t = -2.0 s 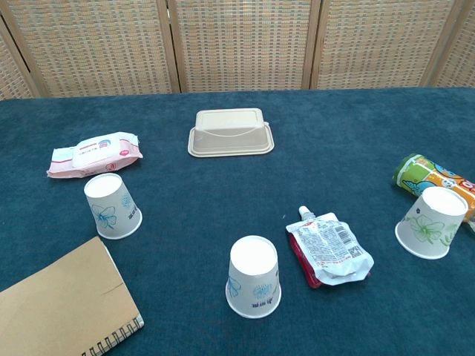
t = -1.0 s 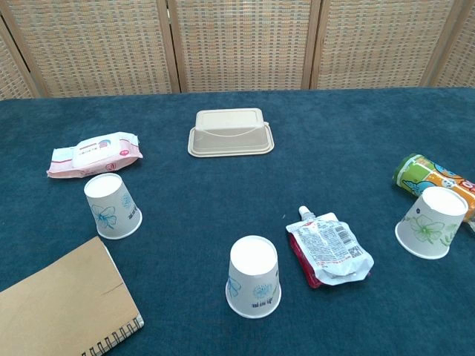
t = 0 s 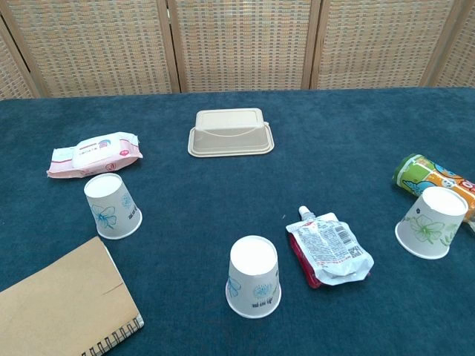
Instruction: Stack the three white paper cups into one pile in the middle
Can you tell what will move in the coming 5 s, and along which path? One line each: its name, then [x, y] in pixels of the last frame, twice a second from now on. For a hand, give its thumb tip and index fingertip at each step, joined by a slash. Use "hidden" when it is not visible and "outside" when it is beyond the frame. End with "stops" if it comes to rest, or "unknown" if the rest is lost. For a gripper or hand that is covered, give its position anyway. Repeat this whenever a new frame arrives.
white paper cup with blue flowers: [114, 207] [114, 207] [114, 207] [114, 206] [137, 185] [210, 180] [241, 201] [240, 210] [241, 223] [249, 250] [253, 266]
left robot hand: outside [16, 180]/[64, 125] [71, 205]/[112, 161] [97, 205]/[123, 178] [118, 185]/[143, 155] [184, 182]/[210, 142] [212, 201]/[240, 158] [210, 208]/[241, 166] [211, 218]/[245, 172] [208, 223]/[255, 156] [177, 201]/[222, 126]

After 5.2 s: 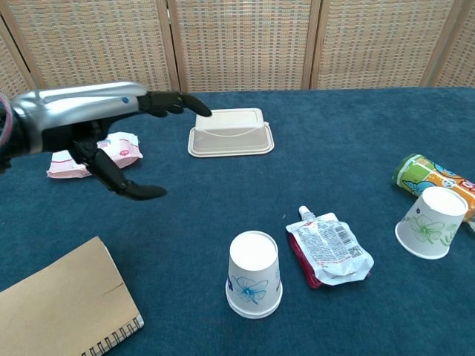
white paper cup with green flowers: [431, 223] [431, 223] [431, 223] [431, 223] [431, 223] [431, 225] [405, 207] [364, 188] [328, 214] [295, 232] [271, 249]
right robot hand: outside outside outside [474, 210]/[442, 156] [470, 225]/[437, 176] [457, 232]/[432, 188] [432, 215]/[409, 166] [400, 198]/[374, 137] [362, 225]/[336, 162] [326, 242]/[301, 181] [302, 247]/[273, 180]

